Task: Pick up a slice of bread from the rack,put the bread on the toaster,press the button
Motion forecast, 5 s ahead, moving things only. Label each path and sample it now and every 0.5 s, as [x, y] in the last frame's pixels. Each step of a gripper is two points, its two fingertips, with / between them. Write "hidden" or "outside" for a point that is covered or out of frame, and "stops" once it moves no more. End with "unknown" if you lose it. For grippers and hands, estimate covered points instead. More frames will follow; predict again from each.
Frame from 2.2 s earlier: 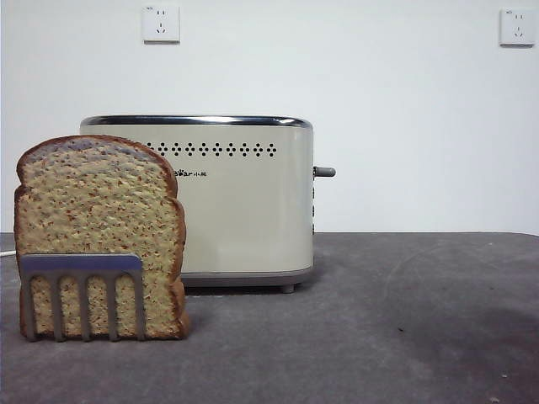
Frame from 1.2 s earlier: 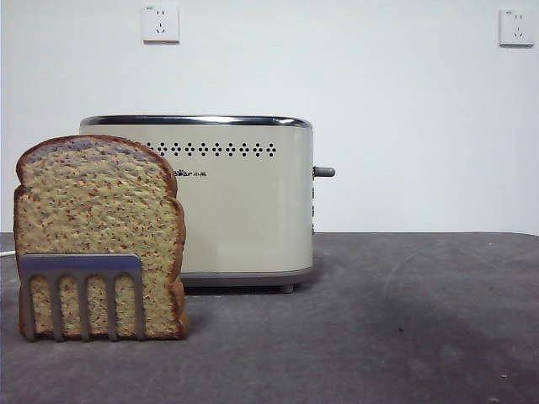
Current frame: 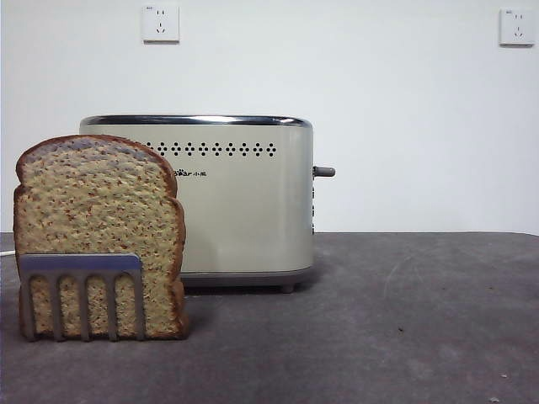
slice of brown bread: [100, 238] [100, 238] [100, 238] [100, 238] [100, 237] [119, 170] [162, 35] [180, 47] [190, 109] [191, 134] [191, 134]
left gripper: outside outside outside [89, 109]/[91, 102] [106, 183]/[118, 182] [125, 117]/[129, 116] [152, 1]/[155, 0] [190, 49]/[192, 50] [195, 84]/[197, 85] [183, 64]/[192, 65] outside
right gripper: outside outside outside outside outside outside outside [496, 1]/[494, 1] [495, 3]/[493, 2] [459, 12]/[456, 11] [387, 41]/[384, 41]

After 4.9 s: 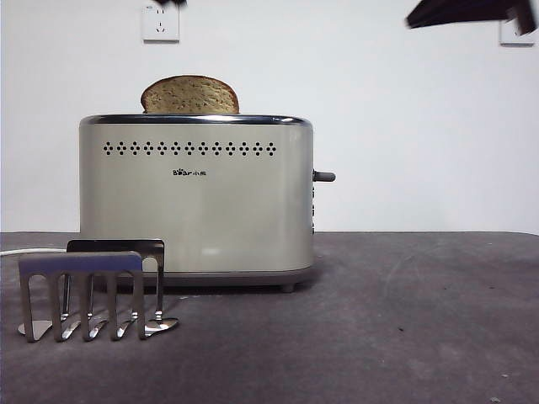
slice of brown bread: [191, 134] [191, 134] [192, 139] [192, 154] [192, 168] [191, 150] [190, 127] stops
grey toaster lever: [324, 177] [324, 177] [325, 182] [325, 199] [324, 215] [324, 196] [324, 171] stops
right gripper: [409, 24]/[407, 23] [345, 99]/[343, 99] [326, 151]/[324, 151] [320, 189]/[319, 189] [322, 206]/[320, 205] [329, 171]/[327, 170] [378, 74]/[376, 73] [425, 13]/[423, 13] outside outside outside

